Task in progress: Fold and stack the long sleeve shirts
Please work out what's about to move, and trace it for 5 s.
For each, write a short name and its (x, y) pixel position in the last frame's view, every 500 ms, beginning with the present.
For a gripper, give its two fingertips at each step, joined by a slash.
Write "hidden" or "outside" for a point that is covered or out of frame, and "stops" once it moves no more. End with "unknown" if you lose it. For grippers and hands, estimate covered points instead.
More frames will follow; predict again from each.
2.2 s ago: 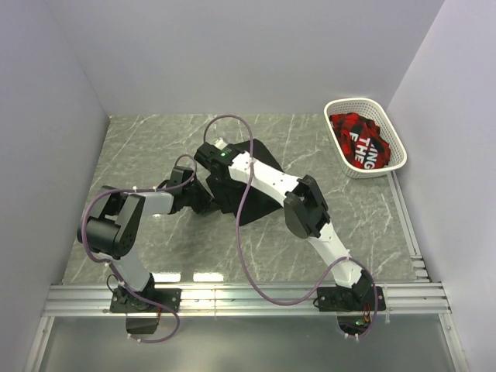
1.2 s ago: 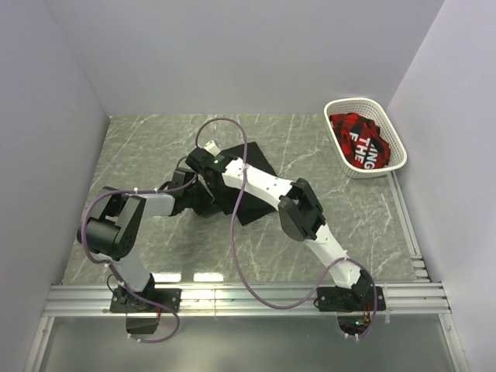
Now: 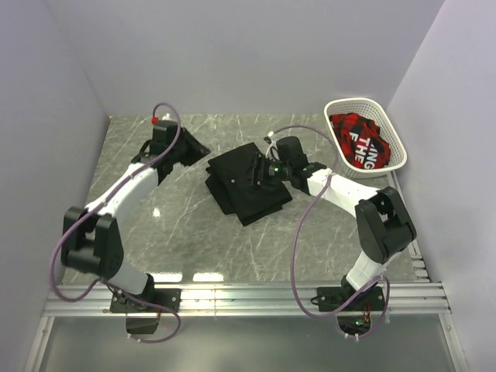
black button-up shirt: (247, 184) (247, 184) (246, 184) (246, 184) (246, 184) (246, 184) (245, 184) (235, 186) (218, 200) stops
robot's left gripper: (206, 154)/(210, 151) (228, 174)/(228, 174) (223, 180)/(224, 180) (228, 178)/(234, 175) (240, 215)/(241, 214) (218, 186)/(225, 182) (212, 168)/(214, 166) (204, 168)/(209, 164) (178, 155)/(198, 144) (176, 179)/(196, 168) (197, 221)/(211, 207)
robot's right gripper: (237, 184)/(247, 187) (232, 203)/(240, 206) (238, 214)/(246, 217) (265, 180)/(272, 184) (271, 188)/(277, 194) (277, 173)/(285, 178) (275, 180)/(283, 184) (262, 197)/(270, 200) (234, 231)/(243, 231) (244, 168)/(253, 172) (232, 170)/(238, 176)

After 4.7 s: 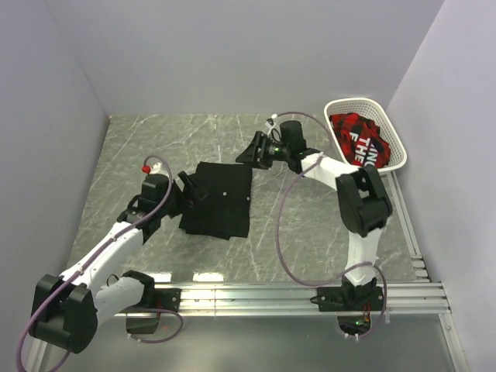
black button-up shirt: (218, 200) (221, 199) (226, 196) (228, 195) (229, 195) (225, 193) (220, 191) stops
robot's left gripper: (187, 203)/(205, 192) (196, 221)/(208, 206) (195, 185)/(207, 172) (182, 181)/(197, 169) (188, 206)/(198, 199) (194, 204)/(194, 204) (177, 193)/(190, 185) (215, 193)/(237, 197) (247, 216)/(260, 227) (253, 220)/(254, 221) (255, 218)/(255, 218)
robot's right gripper: (236, 160)/(243, 165) (235, 171)/(241, 176) (248, 190)/(255, 196) (254, 188)/(263, 192) (259, 191)/(269, 194) (261, 193)/(271, 195) (265, 190)/(278, 192) (288, 174)/(309, 180) (306, 182)/(324, 193) (301, 185)/(317, 196) (278, 191)/(289, 205)

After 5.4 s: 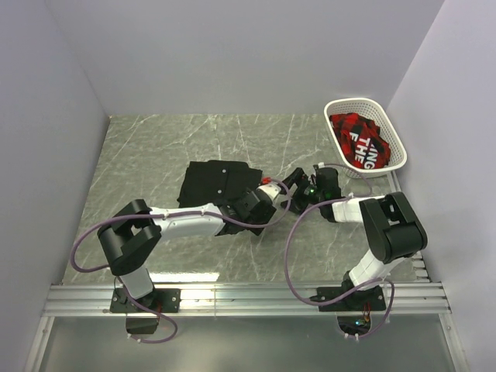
black button-up shirt: (220, 191) (220, 191) (220, 191) (220, 191) (220, 191) (220, 191) (222, 191) (237, 187) (267, 168) (306, 146) (291, 162)
robot's left gripper: (245, 211)/(260, 222) (248, 213)/(261, 223) (251, 214)/(257, 218) (253, 214)/(253, 214) (251, 209)/(251, 209) (251, 211)/(251, 211) (249, 210)/(257, 213) (217, 179)/(239, 181) (170, 174)/(193, 170) (165, 173)/(188, 169) (161, 174)/(184, 169)
robot's right gripper: (271, 189)/(281, 202) (278, 184)/(290, 196) (279, 185)/(291, 198) (272, 186)/(282, 200) (252, 187)/(261, 202) (231, 181)/(240, 195) (234, 195)/(234, 195) (250, 187)/(250, 187) (276, 164)/(276, 164) (323, 126)/(323, 126) (295, 170)/(295, 170)

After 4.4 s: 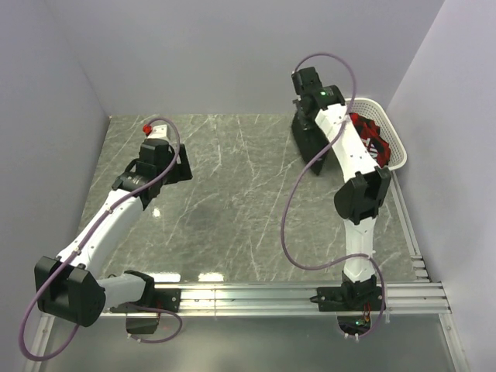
black button-up shirt: (310, 142) (295, 158) (281, 173) (272, 181) (272, 181) (272, 181) (272, 181) (272, 181) (271, 183) stops
robot's left gripper: (166, 173)/(189, 169) (163, 174)/(186, 170) (157, 174)/(180, 168) (154, 174)/(176, 166) (161, 173)/(180, 163) (205, 176)/(222, 166) (232, 173)/(239, 170) (233, 182)/(234, 181) (220, 180)/(234, 172) (236, 186)/(246, 181) (224, 190)/(235, 183)
robot's right gripper: (313, 127)/(313, 127) (304, 160)/(304, 160) (271, 179)/(271, 179) (248, 204)/(251, 193) (238, 205)/(247, 192) (272, 192)/(286, 189) (255, 192)/(264, 191) (252, 219)/(258, 218) (260, 199)/(269, 198) (283, 181)/(290, 184) (285, 188)/(291, 191)

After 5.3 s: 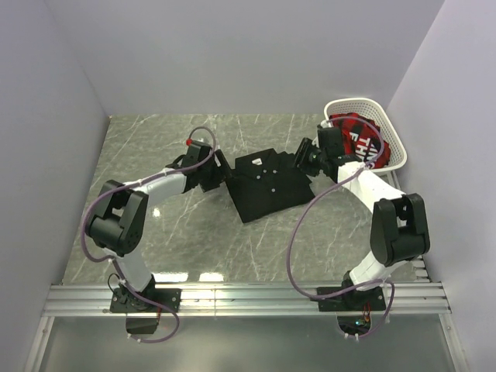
black button-up shirt: (268, 185) (268, 185) (267, 187) (267, 188) (255, 186) (231, 179) (208, 170) (209, 169) (193, 161) (158, 147) (135, 137)
robot's left gripper: (220, 185)/(236, 177) (219, 188)/(234, 180) (216, 190)/(232, 182) (205, 187)/(222, 179) (196, 196)/(213, 188) (183, 200)/(198, 189) (190, 208)/(202, 191) (190, 189)/(195, 177) (187, 180)/(187, 180) (141, 165)/(141, 165) (128, 156)/(125, 143)
robot's right gripper: (289, 165)/(297, 169) (299, 179)/(307, 184) (300, 194)/(305, 196) (298, 190)/(308, 195) (298, 194)/(305, 197) (252, 199)/(252, 199) (244, 183)/(255, 190) (272, 180)/(284, 186) (290, 178)/(302, 183) (296, 181)/(309, 186) (299, 182)/(313, 187)

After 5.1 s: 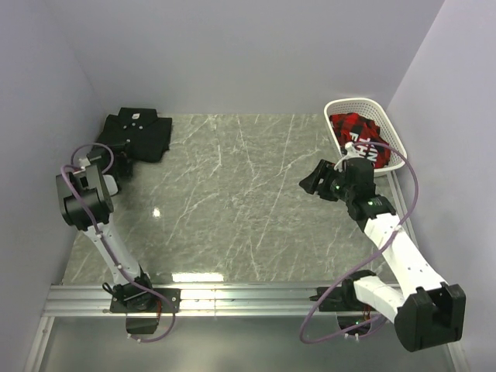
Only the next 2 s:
robot's left gripper: (131, 162)/(127, 143) (111, 155)/(122, 133) (94, 162)/(125, 152) (94, 211)/(121, 194) (89, 212)/(113, 193)
robot's right gripper: (301, 182)/(315, 187) (330, 166)/(353, 175) (365, 172)/(393, 183) (367, 185)/(394, 196) (368, 188)/(395, 199)

